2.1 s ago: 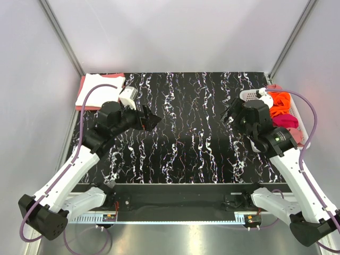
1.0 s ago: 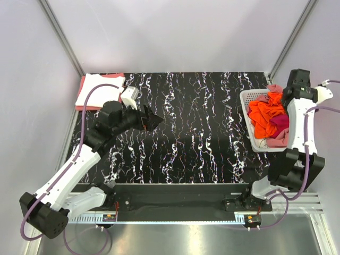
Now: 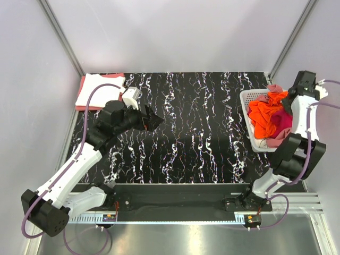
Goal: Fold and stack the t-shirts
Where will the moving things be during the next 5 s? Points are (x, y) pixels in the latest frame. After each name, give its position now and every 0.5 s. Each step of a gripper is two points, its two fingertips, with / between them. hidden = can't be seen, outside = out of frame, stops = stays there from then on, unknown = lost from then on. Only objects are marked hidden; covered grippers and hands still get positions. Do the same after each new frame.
crimson t-shirt: (282, 118) (267, 86) (230, 91) (205, 112) (200, 121) (201, 121) (190, 121) (154, 136) stops
orange t-shirt: (267, 113) (263, 89) (260, 94) (256, 94) (256, 94) (256, 94) (256, 94) (256, 94) (258, 94) (261, 94) (266, 98)
left gripper: (164, 119)/(163, 121) (163, 119)/(162, 121) (161, 119)/(160, 120) (162, 118)/(161, 119) (173, 117)/(173, 122) (186, 109)/(187, 122) (179, 112)/(179, 114) (165, 116)/(164, 118) (163, 118)/(162, 120) stops
right gripper: (284, 106)/(285, 108) (290, 42)/(291, 44) (255, 39)/(256, 42) (211, 73)/(214, 77) (239, 84)/(245, 91) (256, 85)/(262, 95) (258, 88)/(262, 95) (253, 93)/(257, 103) (265, 89)/(268, 96) (278, 85)/(279, 88) (292, 84)/(294, 88)

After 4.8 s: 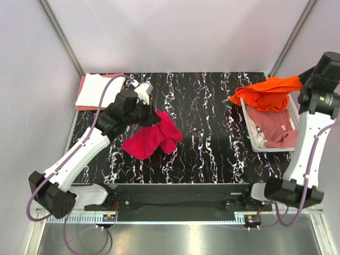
crimson t-shirt: (153, 136) (153, 136) (153, 136) (153, 136) (153, 136) (153, 136) (162, 128) (167, 126) (167, 126) (167, 126) (169, 122)
orange t-shirt: (267, 94) (266, 103) (266, 105) (266, 105) (269, 107) (270, 109) stops
left gripper: (161, 119)/(160, 121) (160, 119)/(159, 121) (161, 119)/(160, 121) (160, 118)/(159, 120) (160, 118)/(159, 120) (160, 119)/(159, 121) (168, 110)/(167, 112) (153, 113)/(153, 122) (144, 129)/(146, 138) (142, 138)/(143, 142) (132, 108)/(131, 110)
right gripper: (299, 77)/(300, 80) (283, 92)/(288, 99) (266, 94)/(275, 104) (265, 99)/(269, 105) (285, 97)/(287, 100) (283, 99)/(288, 105) (245, 99)/(248, 107) (202, 121)/(201, 130) (189, 131)/(188, 139) (189, 136)/(188, 140) (210, 111)/(210, 114)

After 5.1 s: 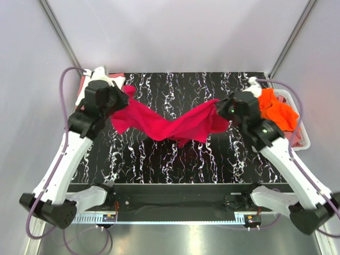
crimson t-shirt: (169, 121) (179, 130) (182, 133) stops
left gripper: (129, 99)/(128, 102) (140, 111)/(133, 116) (144, 114)/(134, 118) (147, 119)/(139, 122) (149, 121)/(141, 125) (145, 123)/(137, 128) (137, 127)/(129, 134) (129, 131)/(122, 140) (123, 141)/(118, 148) (122, 144)/(119, 148) (121, 141)/(119, 144)
right gripper: (216, 104)/(216, 107) (217, 102)/(219, 103) (216, 109)/(226, 116) (217, 130)/(224, 139) (217, 141)/(223, 151) (217, 141)/(222, 149) (218, 137)/(222, 142) (220, 133)/(222, 136) stops

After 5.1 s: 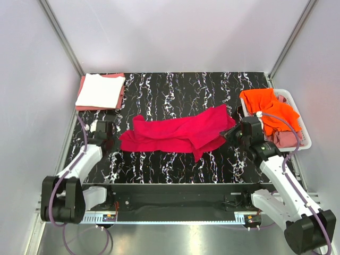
crimson t-shirt: (181, 133) (180, 129) (181, 127) (197, 127) (179, 106) (190, 121) (190, 122) (190, 122) (190, 124) (191, 131) (192, 134)
left gripper: (121, 141)/(120, 143) (99, 101)/(98, 104) (86, 91)/(85, 94) (121, 98)/(119, 101) (120, 127)/(116, 137) (152, 107)/(148, 113) (178, 100)/(173, 104) (192, 107)/(186, 110) (180, 114)/(178, 116) (159, 124)/(156, 127) (160, 136)/(154, 146)
right gripper: (220, 132)/(221, 134) (247, 104)/(248, 106) (268, 87)/(268, 90) (242, 69)/(243, 72) (236, 100)/(238, 102) (228, 148)/(229, 150) (226, 154)/(227, 156) (225, 156)/(226, 158) (226, 156)/(227, 158) (229, 155)/(230, 157) (229, 153)/(230, 155)

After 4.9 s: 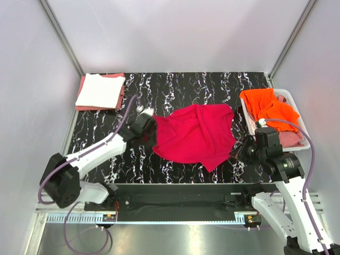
crimson t-shirt: (192, 134) (192, 134) (192, 134) (192, 134) (192, 134) (192, 134) (191, 132) (176, 128) (174, 142) (190, 127) (199, 76)
left gripper: (157, 137)/(151, 148) (185, 127)/(177, 135) (185, 130)/(178, 138) (186, 135)/(179, 141) (185, 135)/(179, 140) (181, 135)/(179, 137) (172, 124)/(170, 126) (110, 99)/(110, 102) (95, 98)/(94, 101) (115, 72)/(114, 75) (113, 48)/(112, 51)
right gripper: (229, 153)/(230, 155) (227, 152)/(228, 155) (227, 152)/(228, 154) (226, 151)/(227, 153) (226, 151)/(227, 153) (226, 150)/(227, 152) (226, 147)/(227, 149) (246, 127)/(247, 129) (267, 104)/(268, 107) (258, 63)/(259, 66) (267, 39)/(267, 42)

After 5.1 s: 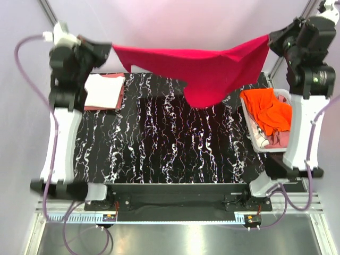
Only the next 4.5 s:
crimson t-shirt: (201, 69) (179, 101) (178, 122) (178, 119) (178, 115) (178, 114) stops
left gripper: (112, 45)/(112, 47) (116, 114)/(115, 116) (115, 148)/(114, 150) (115, 143)/(114, 145) (116, 134)/(115, 136) (119, 127)/(117, 128) (121, 124)/(119, 126) (121, 124)/(120, 126) (122, 123)/(120, 125) (123, 116)/(118, 122)
right gripper: (268, 35)/(268, 38) (243, 109)/(244, 112) (232, 144)/(233, 146) (234, 136)/(235, 138) (234, 121)/(236, 123) (234, 117)/(236, 119) (230, 111)/(231, 113) (222, 106)/(224, 107) (217, 104)/(219, 104) (214, 102)/(220, 102)

